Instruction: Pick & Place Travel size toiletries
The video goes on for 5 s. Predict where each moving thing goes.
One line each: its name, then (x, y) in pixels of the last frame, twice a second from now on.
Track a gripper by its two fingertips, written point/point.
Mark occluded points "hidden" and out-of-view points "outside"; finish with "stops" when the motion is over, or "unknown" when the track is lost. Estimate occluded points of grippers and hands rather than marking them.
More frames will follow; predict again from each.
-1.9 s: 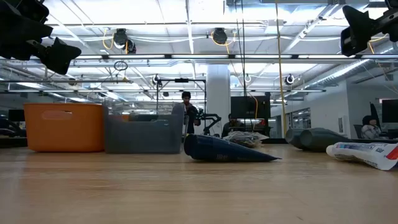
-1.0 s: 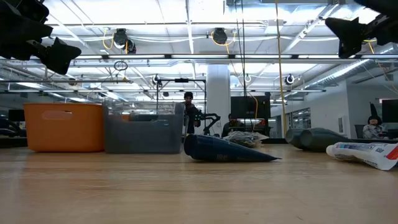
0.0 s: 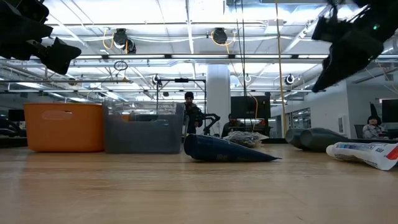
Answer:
dark green tube: (323, 140) (324, 140) (325, 140) (325, 140) (320, 130) (285, 63) (281, 53) (277, 47) (275, 34) (273, 27) (275, 30)
robot's left gripper: (81, 52)/(53, 33) (81, 52)/(53, 33) (81, 52)/(53, 33) (81, 52)/(53, 33) (81, 52)/(53, 33) (81, 52)/(53, 34) (85, 43)/(59, 21) (104, 41)/(99, 23) (171, 35)/(177, 28) (252, 16)/(260, 0) (287, 15)/outside
robot's right gripper: (316, 92)/(314, 94) (318, 120)/(312, 119) (336, 147)/(324, 143) (337, 156)/(327, 153) (317, 139)/(311, 141) (278, 66)/(269, 73) (273, 48)/(264, 57) (267, 49)/(260, 56) (262, 36)/(256, 44) (263, 24)/(256, 32) (263, 28)/(256, 36)

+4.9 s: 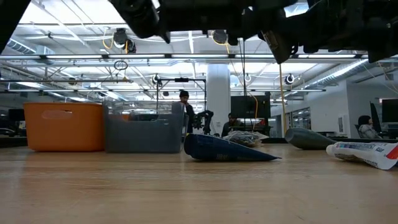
dark green tube: (275, 30) (274, 32) (269, 32) (200, 42) (141, 57) (128, 93) hidden hidden hidden hidden hidden
robot's left gripper: (285, 16)/outside (286, 14)/outside (281, 14)/(287, 6) (215, 15)/(219, 10) (146, 64)/(154, 63) (128, 93)/(138, 93) (123, 109)/(139, 109) (141, 92)/(154, 87) (135, 58)/(140, 44) (136, 53)/(141, 40) (137, 54)/(140, 40)
robot's right gripper: (263, 28)/(256, 36) (263, 28)/(256, 35) (262, 38)/(254, 46) (268, 54)/(262, 61) (279, 56)/(276, 62) (279, 54)/(276, 60) (279, 54)/(276, 60) (281, 59)/(277, 65) (301, 105)/(297, 104) (311, 133)/(310, 130) (315, 156)/(310, 148)

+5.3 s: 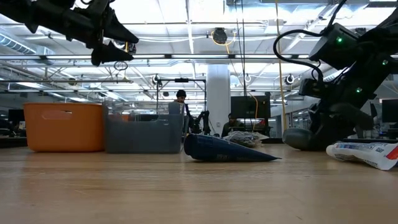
dark green tube: (307, 139) (300, 127) (277, 75) (275, 62) (272, 49) (271, 40) (271, 37) (268, 35) (266, 34) (265, 34) (249, 35)
robot's left gripper: (135, 58)/(140, 42) (136, 60)/(140, 44) (167, 61)/(169, 45) (206, 36)/(207, 23) (248, 33)/(256, 23) (261, 29)/(270, 18) (262, 30)/(271, 19) (261, 29)/(270, 17) (262, 28)/(270, 17) (263, 27)/(269, 21) (255, 18)/(262, 14)
robot's right gripper: (314, 155)/(309, 150) (296, 135)/(291, 133) (272, 78)/(265, 83) (264, 46)/(257, 53) (264, 40)/(256, 48) (263, 40)/(256, 48) (263, 38)/(255, 46) (262, 31)/(255, 39) (258, 32)/(251, 40) (257, 34)/(250, 42) (256, 64)/(252, 72)

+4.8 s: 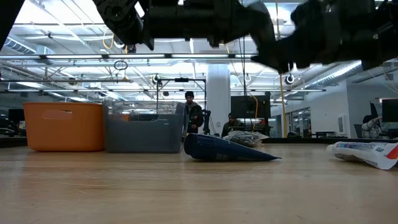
dark green tube: (264, 34) (225, 37) (170, 63) (142, 81) (115, 100) (116, 105) hidden hidden hidden hidden hidden
robot's left gripper: (262, 22)/(268, 16) (227, 29)/(233, 28) (171, 58)/(178, 57) (127, 77)/(137, 77) (109, 105)/(120, 104) (105, 112)/(123, 110) (122, 97)/(140, 89) (133, 24)/(124, 2) (117, 54)/(105, 39) (113, 53)/(101, 38) (110, 63)/(99, 54)
robot's right gripper: (255, 53)/(250, 61) (262, 71)/(259, 76) (271, 68)/(269, 72) (271, 67)/(269, 72) (272, 68)/(269, 73) (271, 67)/(269, 72) (271, 67)/(269, 72) (271, 67)/(269, 72) (274, 57)/(268, 66) (309, 11)/(286, 30) (387, 50)/(352, 72)

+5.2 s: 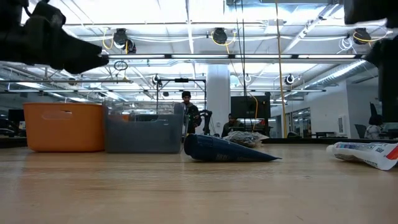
white toothpaste tube: hidden hidden hidden hidden (381, 147) (381, 147) (381, 147) (377, 147) (366, 147) (358, 147) (358, 147)
robot's right gripper: outside/(387, 108) outside outside outside/(396, 149) (329, 140)/(333, 128) (384, 126)/(379, 131) outside (388, 165)/outside (363, 163)/(363, 155) (397, 155)/(384, 147) (391, 151)/(366, 145)

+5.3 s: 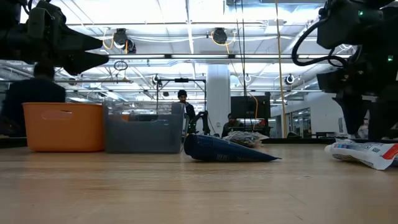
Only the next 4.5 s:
white toothpaste tube: (358, 147) (354, 147) (352, 147) (347, 141) (300, 93) (267, 39) (248, 6) (245, 3) (243, 1) (242, 1)
robot's left gripper: (110, 58)/(104, 45) (110, 58)/(104, 45) (110, 58)/(104, 45) (110, 57)/(101, 38) (100, 16)/outside (113, 17)/outside (187, 33)/(185, 10) (237, 38)/(247, 19) (244, 21)/outside (247, 20)/outside
robot's right gripper: (376, 145)/(357, 137) (354, 145)/(336, 138) (359, 159)/(338, 151) (351, 154)/(346, 153) (286, 90)/(285, 90) (250, 23)/(249, 24) outside stops

